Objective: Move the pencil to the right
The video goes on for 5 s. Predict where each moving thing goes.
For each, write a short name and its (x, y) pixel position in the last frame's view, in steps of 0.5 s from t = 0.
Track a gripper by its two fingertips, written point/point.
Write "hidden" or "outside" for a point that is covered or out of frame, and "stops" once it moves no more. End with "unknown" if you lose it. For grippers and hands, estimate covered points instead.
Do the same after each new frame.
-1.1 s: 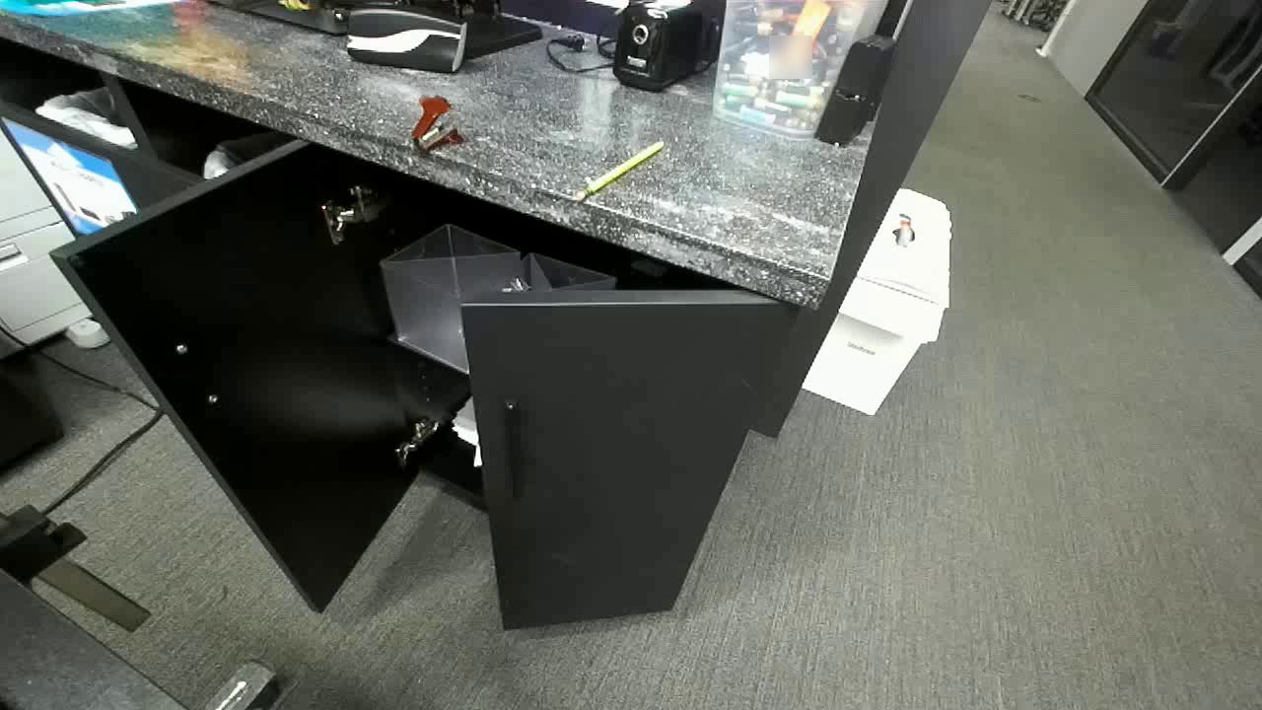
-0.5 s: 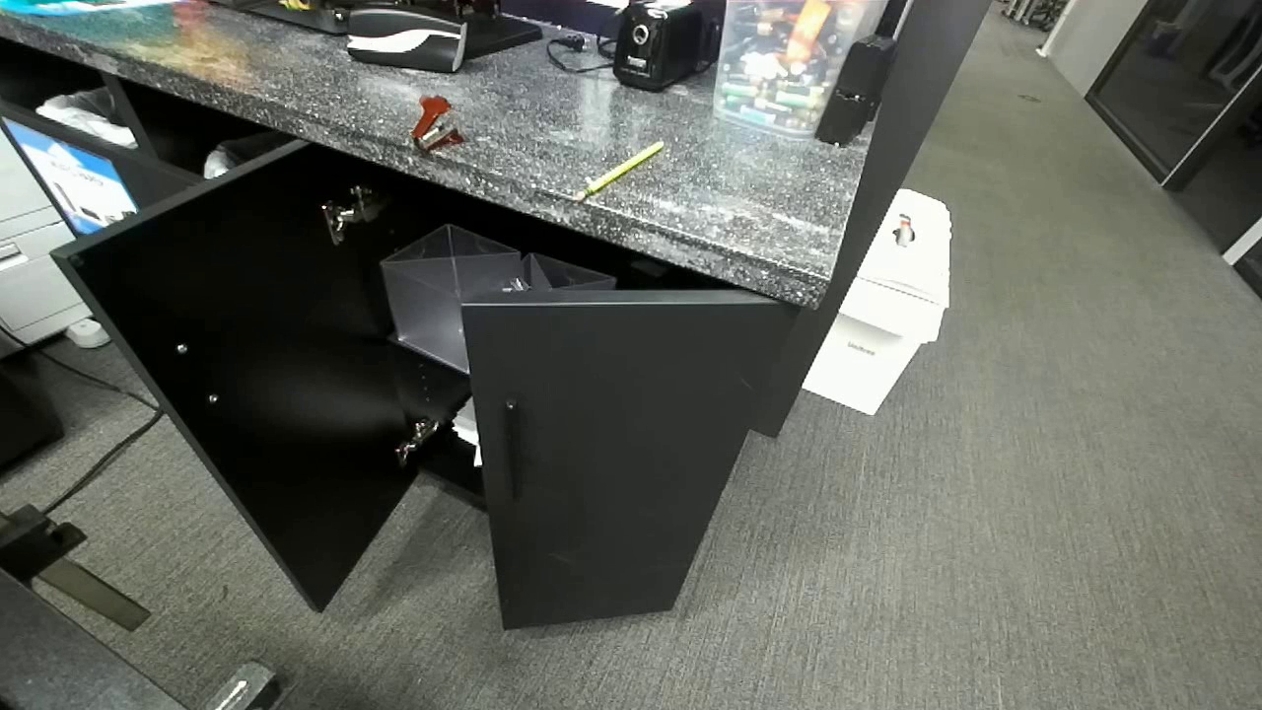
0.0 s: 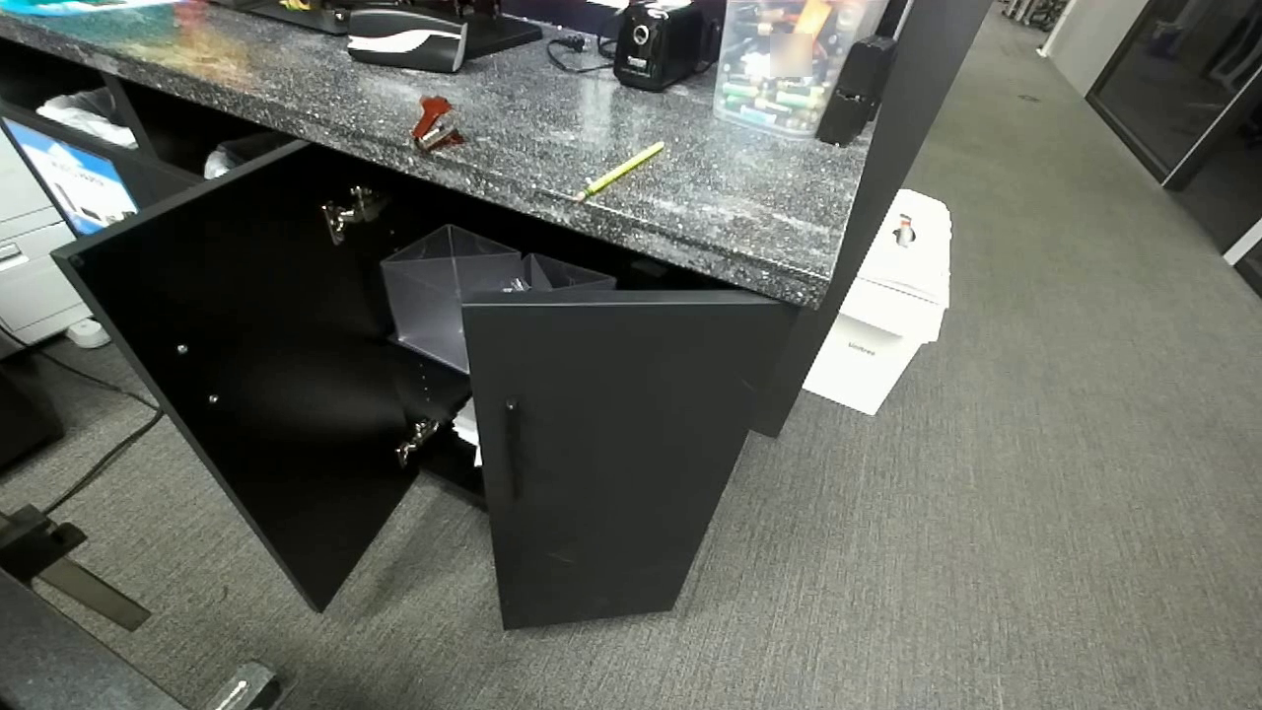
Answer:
yellow pencil: (619, 170) (619, 170) (619, 170) (619, 170) (619, 170) (619, 170) (619, 170) (641, 175) (655, 171) (701, 196) (722, 203)
gripper: outside outside (627, 110)/(543, 81) (621, 170)/(552, 139) (623, 204)/(561, 171) (618, 219)/(564, 187) (606, 208)/(584, 194) (602, 204)/(596, 200) (611, 197)/(606, 194) (653, 224)/(647, 221) (712, 221)/(705, 218)

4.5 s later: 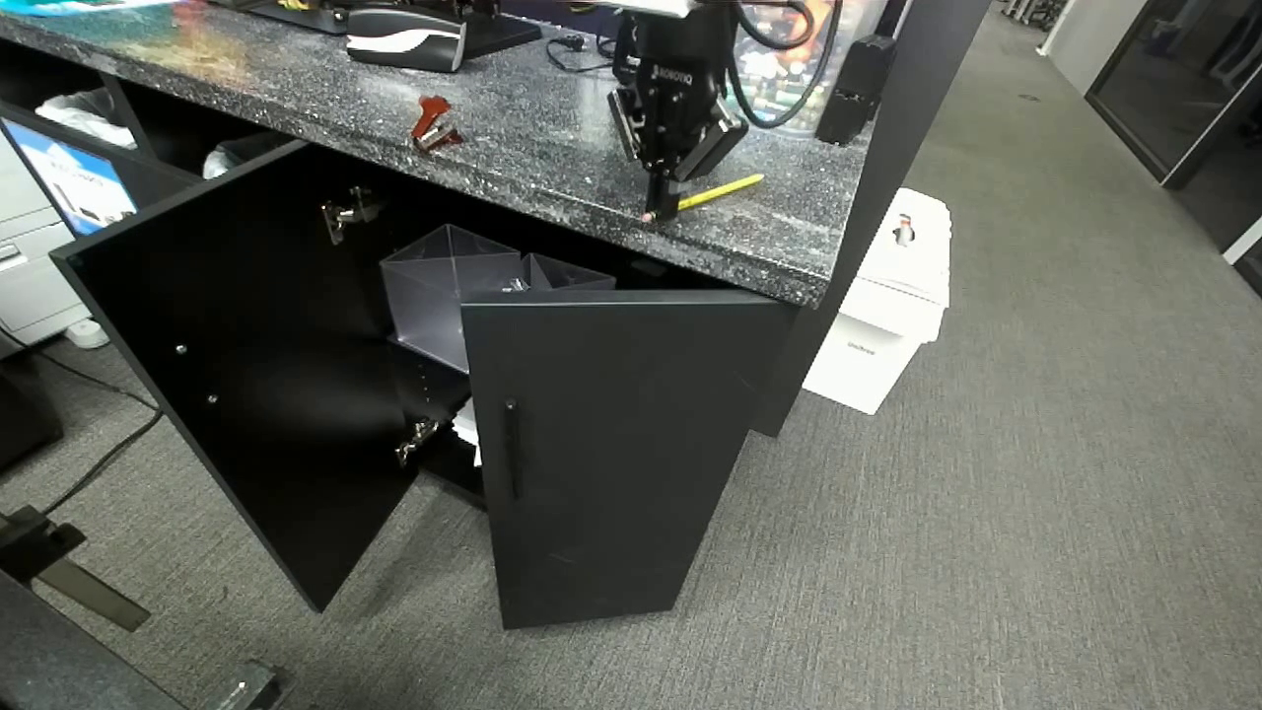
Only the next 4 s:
yellow pencil: (704, 197) (723, 204) (742, 210) (755, 210) (743, 183) (740, 177) (739, 178) (733, 198) (732, 209)
gripper: (657, 226)/(651, 223) (714, 221)/(707, 218) (725, 236)/(718, 234) (686, 235)/(681, 232) (677, 205)/(673, 201) (660, 188)/(658, 183) (666, 191)/(665, 187) (660, 209)/(659, 204) (657, 225)/(656, 200)

